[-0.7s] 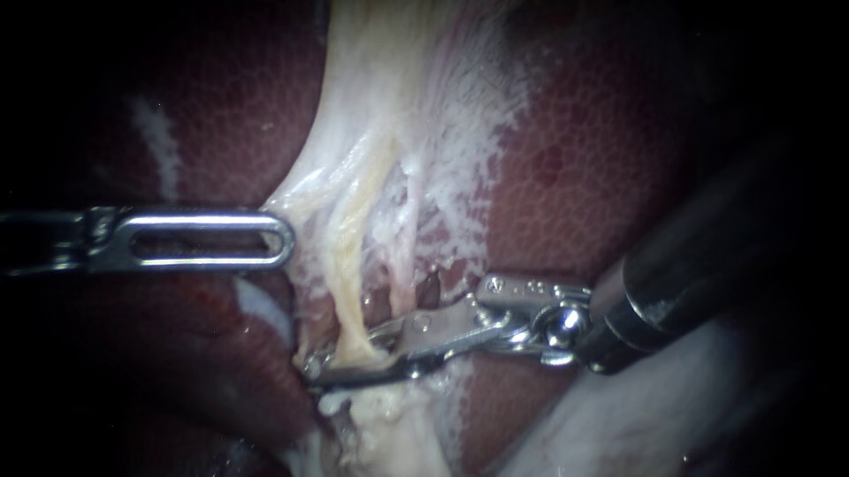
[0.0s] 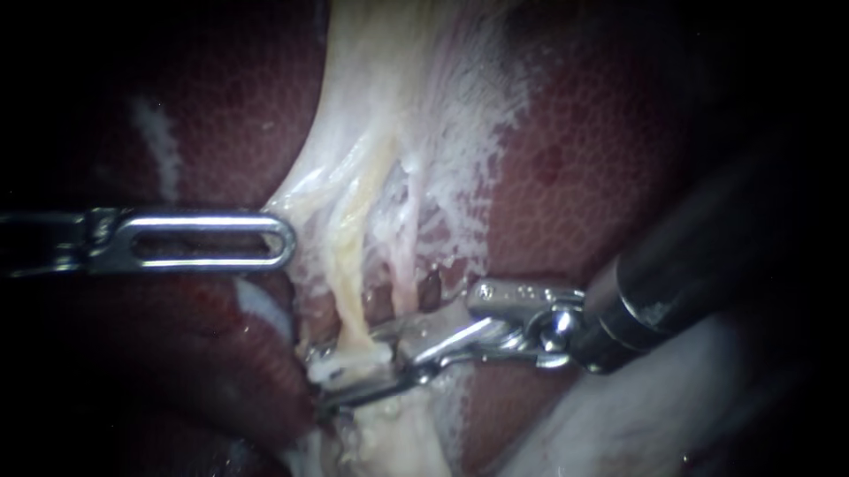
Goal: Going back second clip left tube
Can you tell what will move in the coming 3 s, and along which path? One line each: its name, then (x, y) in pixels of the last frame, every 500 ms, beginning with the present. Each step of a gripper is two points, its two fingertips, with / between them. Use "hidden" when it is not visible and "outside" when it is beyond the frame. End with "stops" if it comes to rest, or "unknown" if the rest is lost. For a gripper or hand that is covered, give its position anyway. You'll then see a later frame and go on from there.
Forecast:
white surgical clip: (350, 362) (350, 354) (356, 355) (361, 356) (367, 356) (374, 356) (379, 356)
yellowish cystic duct: (352, 250) (352, 248) (353, 248) (358, 250) (369, 250) (380, 249) (389, 249)
left gripper: (295, 238)/(291, 244) (296, 242)/(292, 247) (296, 244)/(292, 250) (301, 248)/(297, 253) (319, 253)/(315, 258) (338, 258)/(334, 263) (353, 262)/(349, 268)
right gripper: (304, 352)/(316, 407) (304, 334)/(324, 414) (339, 322)/(353, 406) (424, 294)/(441, 381) (454, 268)/(470, 357) (484, 241)/(498, 334) (508, 220)/(521, 315)

